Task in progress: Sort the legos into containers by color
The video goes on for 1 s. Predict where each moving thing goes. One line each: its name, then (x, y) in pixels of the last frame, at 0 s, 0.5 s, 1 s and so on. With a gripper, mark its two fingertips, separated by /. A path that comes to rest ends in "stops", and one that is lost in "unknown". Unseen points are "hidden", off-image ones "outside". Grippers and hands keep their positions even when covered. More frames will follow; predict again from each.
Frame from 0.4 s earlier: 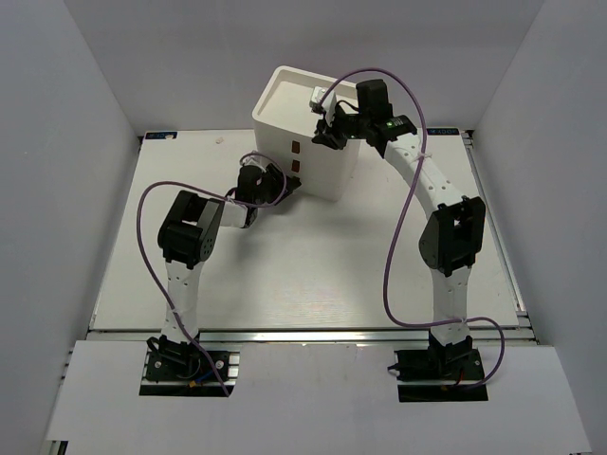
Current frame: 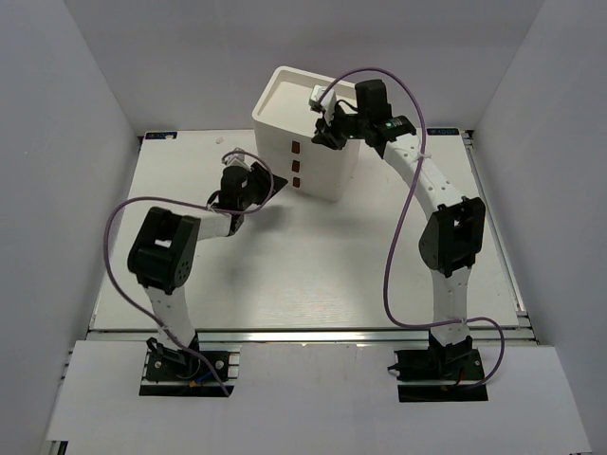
robot's left gripper: (279, 187)/(287, 181) (248, 191)/(270, 183) (226, 188)/(252, 184)
robot's right gripper: (313, 140)/(314, 136) (311, 155)/(322, 129) (326, 156)/(345, 130)

